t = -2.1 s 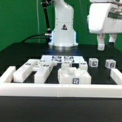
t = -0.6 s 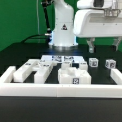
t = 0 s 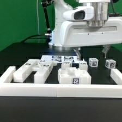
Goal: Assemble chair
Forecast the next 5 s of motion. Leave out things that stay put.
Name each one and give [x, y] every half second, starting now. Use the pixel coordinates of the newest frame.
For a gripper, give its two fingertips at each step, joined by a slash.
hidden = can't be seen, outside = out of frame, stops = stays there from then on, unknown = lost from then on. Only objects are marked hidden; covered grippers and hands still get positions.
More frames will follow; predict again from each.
white chair seat: [75, 76] [75, 76] [75, 76] [75, 76] [74, 76] [73, 77] [77, 77] [88, 78] [96, 79] [100, 80] [100, 80]
gripper: [82, 60]/[100, 58] [79, 61]/[98, 59] [76, 71]/[94, 69] [76, 77]/[94, 74] [81, 77]/[88, 76] [84, 76]/[85, 76] [89, 76]/[90, 76] [107, 78]/[108, 78] [112, 80]/[113, 80] [113, 80]/[114, 80] [100, 81]/[113, 80]

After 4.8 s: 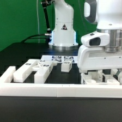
gripper: [106, 81]/[113, 81] [95, 76]/[114, 75] [89, 63]/[107, 62] [85, 63]/[104, 62] [73, 64]/[91, 63] [73, 65]/[91, 63] [75, 64]/[92, 62] [77, 66]/[93, 63] [76, 67]/[92, 65] [76, 69]/[92, 68] [81, 70]/[88, 69]

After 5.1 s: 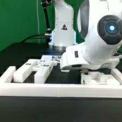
white chair leg: [84, 67] [88, 62] [91, 58] [94, 55] [96, 53] [97, 58] [103, 52] [106, 51] [112, 52] [113, 59] [114, 61]
gripper: [81, 70]/[88, 69] [82, 68]/[89, 68] [88, 57]/[96, 56] [89, 61]/[97, 60] [93, 50]/[102, 49] [94, 52]/[103, 52] [99, 45]/[108, 44] [103, 43]/[113, 43] [109, 42]/[118, 41] [109, 49]/[119, 49] [110, 52]/[119, 51]

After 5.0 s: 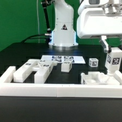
white chair leg: [114, 61] [115, 64] [115, 66] [114, 68] [113, 70] stops
gripper: [110, 52]/[119, 51] [111, 55]/[120, 54] [111, 56]/[120, 56] [110, 60]/[119, 59] [110, 60]/[118, 60] [106, 61]/[121, 60] [103, 59]/outside [103, 59]/outside [105, 63]/outside [106, 64]/outside [109, 63]/[121, 62]

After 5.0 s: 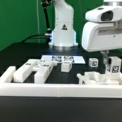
white chair seat: [98, 80] [100, 80] [102, 80] [104, 79] stops
white chair leg: [113, 70] [114, 70] [116, 70] [117, 70] stops
gripper: [109, 63]/[121, 62] [111, 63]/[120, 62] [110, 63]/[121, 63] [113, 62]/outside [113, 62]/[121, 64] [110, 62]/outside [111, 63]/outside [111, 64]/outside [116, 64]/outside [115, 64]/outside [113, 64]/outside

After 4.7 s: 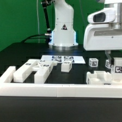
gripper: [114, 64]/outside [112, 64]/outside [113, 63]/[121, 65] [113, 63]/outside [109, 63]/outside [108, 64]/outside [110, 65]/outside [113, 65]/outside [115, 64]/outside [114, 64]/outside [114, 64]/outside

